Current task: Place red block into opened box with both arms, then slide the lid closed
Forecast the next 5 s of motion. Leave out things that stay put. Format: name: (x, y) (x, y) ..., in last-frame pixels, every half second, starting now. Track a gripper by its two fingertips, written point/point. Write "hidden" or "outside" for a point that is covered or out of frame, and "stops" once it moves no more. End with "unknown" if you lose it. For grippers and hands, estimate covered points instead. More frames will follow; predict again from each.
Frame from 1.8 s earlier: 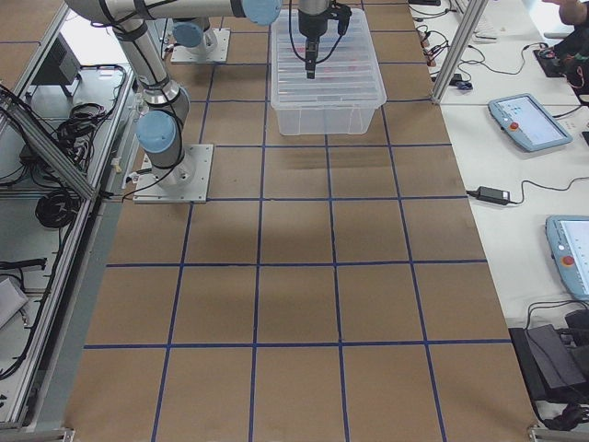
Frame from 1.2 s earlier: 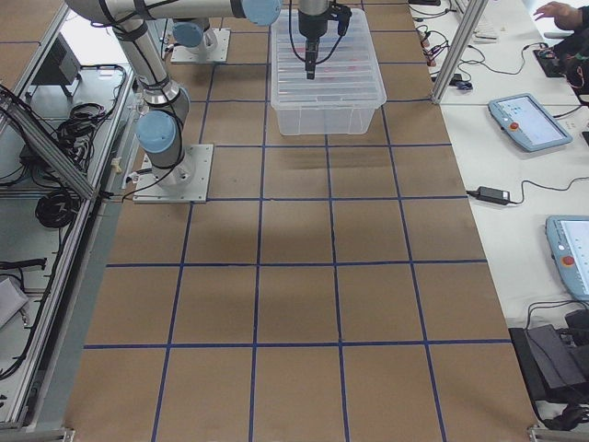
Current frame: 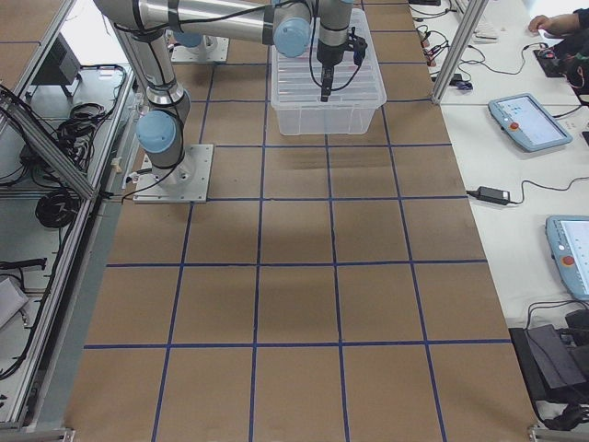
clear plastic box lid: (327, 56) (327, 56) (327, 56) (327, 56) (327, 56) (328, 63) (329, 72) (329, 80) (330, 88) (330, 92) (330, 95)
robot's left gripper: outside outside outside outside outside outside/(323, 10) (313, 14)/(316, 24) (313, 20)/(316, 29) (318, 16)/(320, 20) outside outside/(331, 0)
robot's right gripper: (326, 82)/(324, 101) (331, 94)/(330, 113) (330, 97)/(330, 117) (331, 100)/(330, 120) (331, 103)/(331, 122) (335, 113)/(334, 133) (337, 122)/(337, 142) (339, 132)/(340, 153) (338, 142)/(341, 163) (340, 148)/(344, 169) (341, 149)/(346, 171)

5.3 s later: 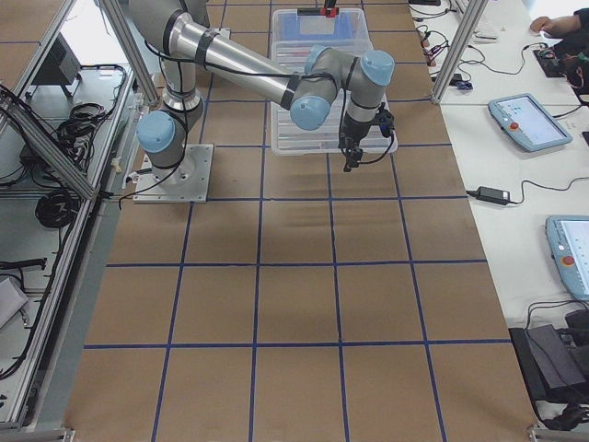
red block: (330, 13) (325, 30) hidden hidden hidden hidden hidden hidden hidden hidden hidden
robot's left gripper: (326, 8)/(327, 13) (324, 27)/(324, 32) (322, 41)/(322, 45) (320, 47)/(321, 52) (330, 36)/(331, 46) (330, 17)/(332, 29) outside outside stops
robot's right gripper: (342, 149)/(347, 171) (344, 147)/(349, 168) (348, 131)/(354, 152) (349, 127)/(355, 149) (348, 128)/(354, 150) (347, 130)/(352, 151) (347, 139)/(352, 161) (344, 153)/(347, 176) (339, 161)/(341, 184) (336, 159)/(338, 182) (336, 153)/(339, 176)

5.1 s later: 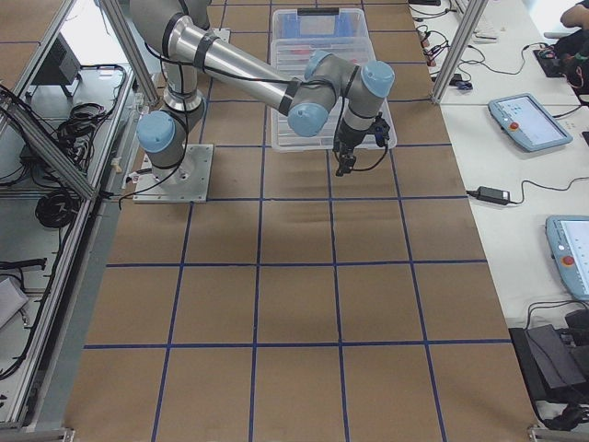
clear plastic box lid: (330, 92) (330, 86) (329, 80) (328, 72) (328, 65) (327, 60) stops
robot's right gripper: (336, 152)/(339, 175) (336, 143)/(338, 164) (335, 136)/(336, 157) (335, 127)/(335, 148) (335, 118)/(333, 137) (334, 112)/(332, 130) (334, 109)/(332, 127) (334, 108)/(332, 126) (334, 107)/(332, 126) (337, 96)/(334, 115) (320, 70)/(316, 90)

